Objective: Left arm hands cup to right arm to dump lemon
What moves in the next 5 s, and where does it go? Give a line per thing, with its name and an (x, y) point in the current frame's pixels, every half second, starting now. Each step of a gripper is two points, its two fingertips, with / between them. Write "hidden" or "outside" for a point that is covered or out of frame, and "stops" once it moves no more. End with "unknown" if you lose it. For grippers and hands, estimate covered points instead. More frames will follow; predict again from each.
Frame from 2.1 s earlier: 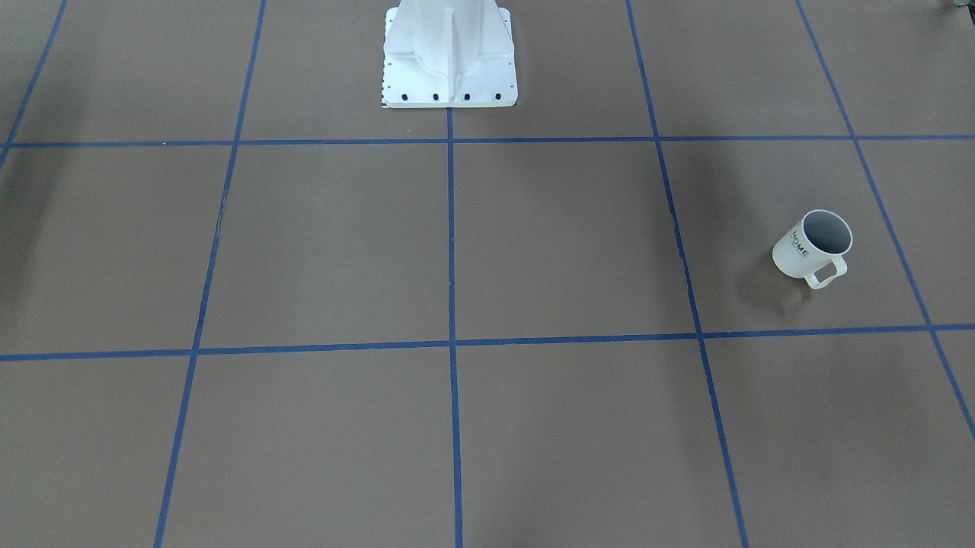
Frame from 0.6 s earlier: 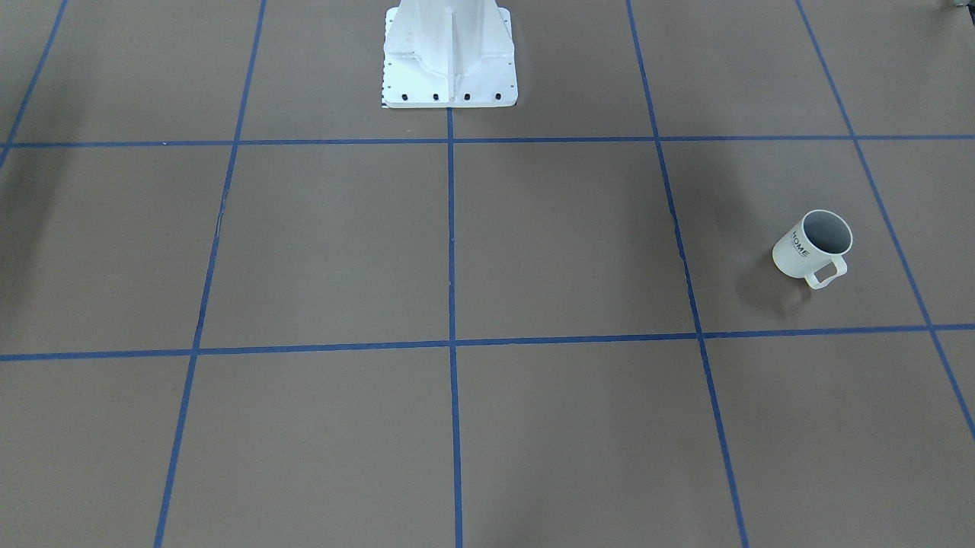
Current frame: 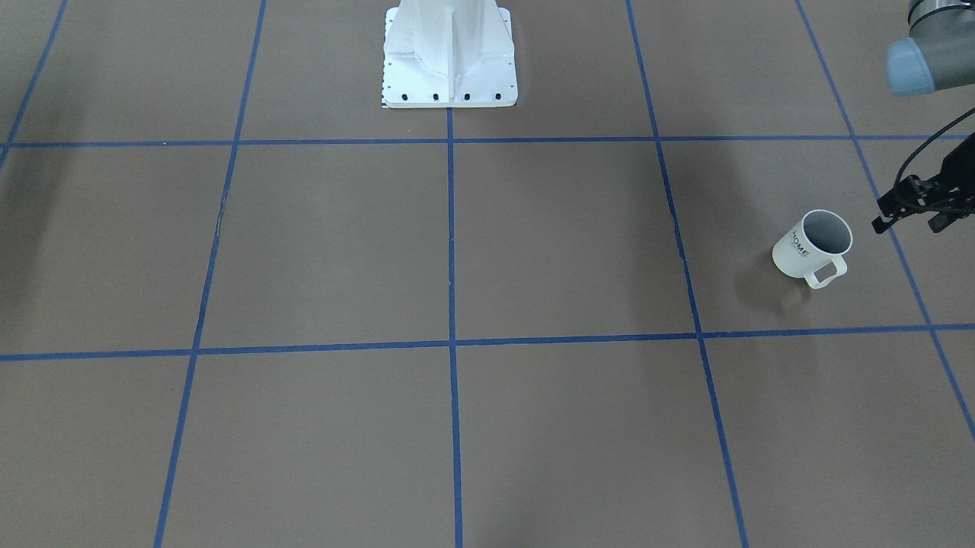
white mug: (812, 248) (812, 248) (812, 248) (804, 251) (786, 258) (769, 264) (676, 266) (578, 268) (524, 291) (480, 302) (455, 284)
yellow-green lemon: hidden hidden hidden hidden hidden hidden hidden (568, 274) (518, 298) (474, 310) (449, 291)
robot's left gripper: (931, 231)/(878, 231) (882, 231)/(832, 233) (867, 237)/(821, 239) (840, 245)/(826, 246) (825, 247)/(824, 248) (804, 253)/(802, 253) (717, 247)/(715, 248) (609, 248)/(607, 249) (549, 278)/(547, 279) (503, 287)/(501, 289) (482, 279)/(480, 280)
robot's right gripper: outside outside outside outside outside outside outside (165, 283)/(86, 319) (315, 257)/(249, 296) (396, 227)/(338, 262) (418, 216)/(362, 250)

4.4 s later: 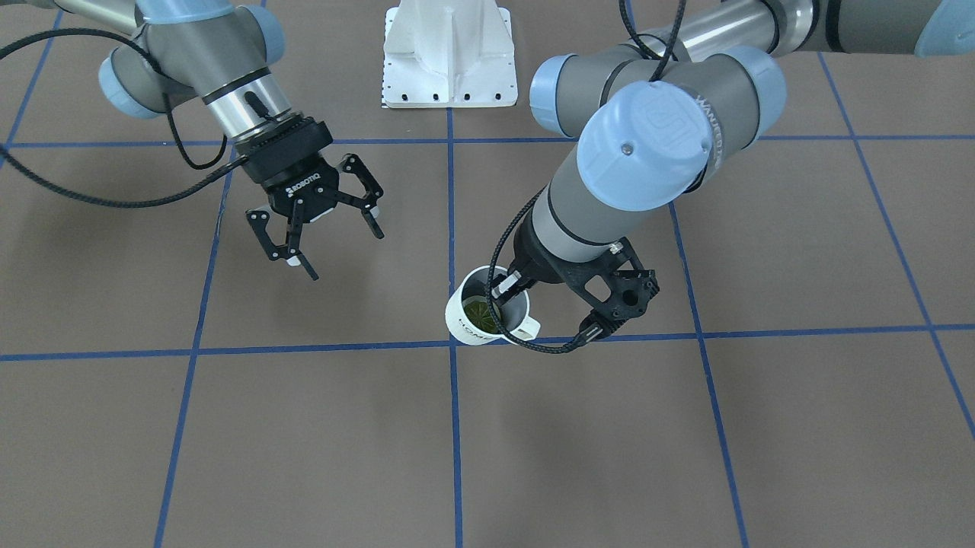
white mug: (487, 307) (462, 289) (437, 271) (414, 253) (406, 238) (400, 231) (395, 230) (352, 229) (202, 225) (51, 220) hidden
yellow-green lemon: (481, 315) (456, 297) (432, 278) (409, 261) (399, 246) (393, 239) (389, 239) (347, 237) (195, 229) (43, 221) hidden
robot's left gripper: (514, 288)/(512, 289) (487, 283)/(485, 284) (461, 262)/(459, 263) (440, 236)/(438, 237) (430, 218)/(428, 219) (428, 215)/(425, 216) (446, 200)/(401, 216) (483, 219)/(421, 244) (523, 249)/(466, 279) (539, 257)/(484, 289) (603, 265)/(549, 288)
robot's right gripper: (377, 235)/(317, 272) (416, 217)/(359, 251) (420, 217)/(364, 250) (421, 216)/(366, 249) (421, 217)/(365, 250) (421, 218)/(368, 249) (420, 219)/(371, 248) (396, 228)/(344, 255) (263, 246)/(198, 264) (71, 219)/outside outside

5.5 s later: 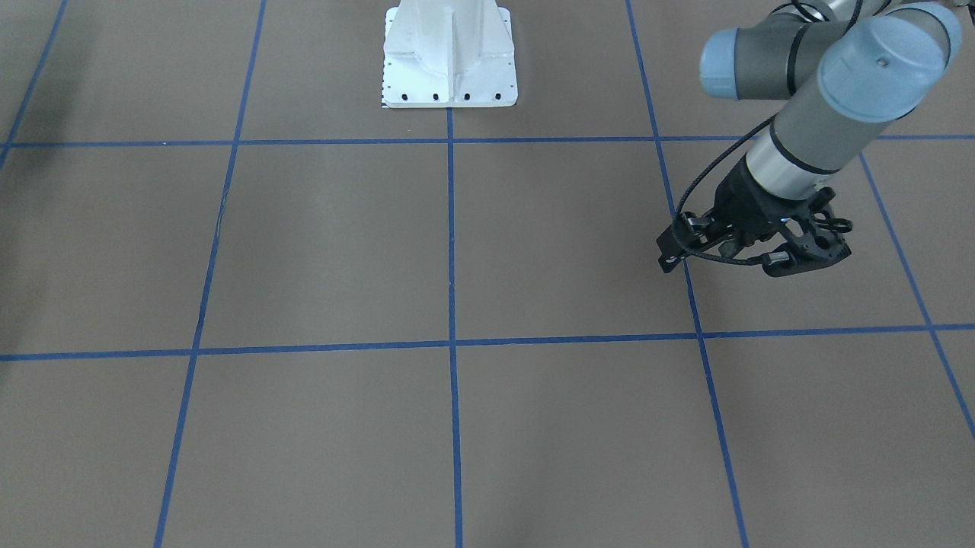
robot's left gripper: (715, 258)/(660, 268) (751, 255)/(695, 263) (753, 254)/(698, 262) (751, 250)/(695, 257) (749, 248)/(693, 254) (748, 247)/(691, 254) (744, 248)/(687, 253) (741, 248)/(683, 254) (738, 249)/(677, 255) (730, 247)/(668, 253) (726, 247)/(663, 254)

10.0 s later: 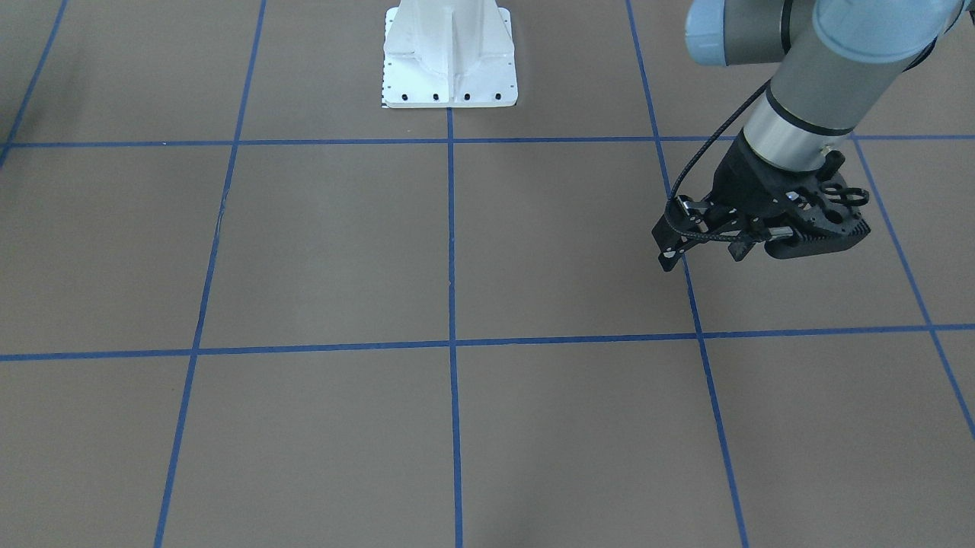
white mug: hidden hidden hidden hidden hidden (273, 272) (350, 240) (386, 231) (406, 230) (415, 229) (416, 227)
robot's left gripper: (731, 257)/(666, 265) (731, 257)/(667, 266) (730, 257)/(668, 266) (725, 256)/(663, 264) (692, 251)/(631, 256) (671, 247)/(610, 250) (661, 238)/(602, 242) (625, 217)/(569, 215) (569, 208)/(508, 203) (535, 234)/(473, 232) (505, 229)/(446, 226)
robot's right gripper: outside outside outside outside (45, 335)/outside (250, 291)/(175, 301) (379, 243)/(316, 250) (424, 237)/(363, 242) (434, 239)/(374, 244) stops

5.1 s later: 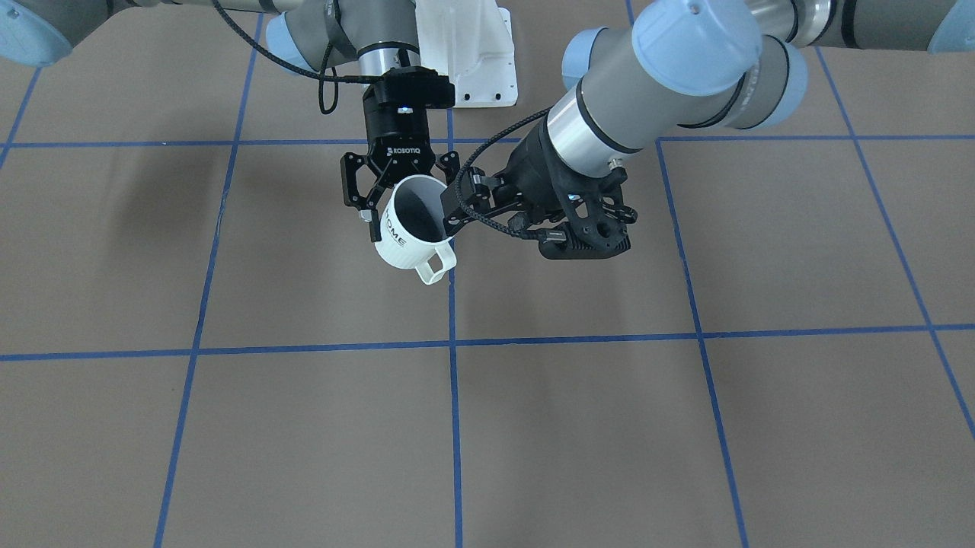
white mug: (416, 227) (417, 227) (417, 227) (417, 227) (417, 227) (416, 227) (498, 291) (585, 359) (670, 382) (754, 342) (838, 301)
robot's left gripper: (503, 227)/(443, 224) (483, 217)/(427, 213) (463, 215)/(431, 213) (456, 215)/(435, 213) (448, 215)/(445, 215) (449, 217)/(445, 217) (483, 252)/(479, 252) (582, 340)/(578, 341) (731, 391)/(728, 392) (849, 369)/(845, 369) (879, 297)/(876, 297)
robot's right gripper: (437, 235)/(378, 240) (436, 235)/(378, 240) (436, 235)/(377, 240) (436, 235)/(377, 239) (438, 232)/(374, 237) (437, 231)/(371, 237) (435, 232)/(369, 238) (433, 235)/(366, 242) (385, 284)/(307, 302) (270, 312)/(185, 339) (120, 297)/(33, 319)

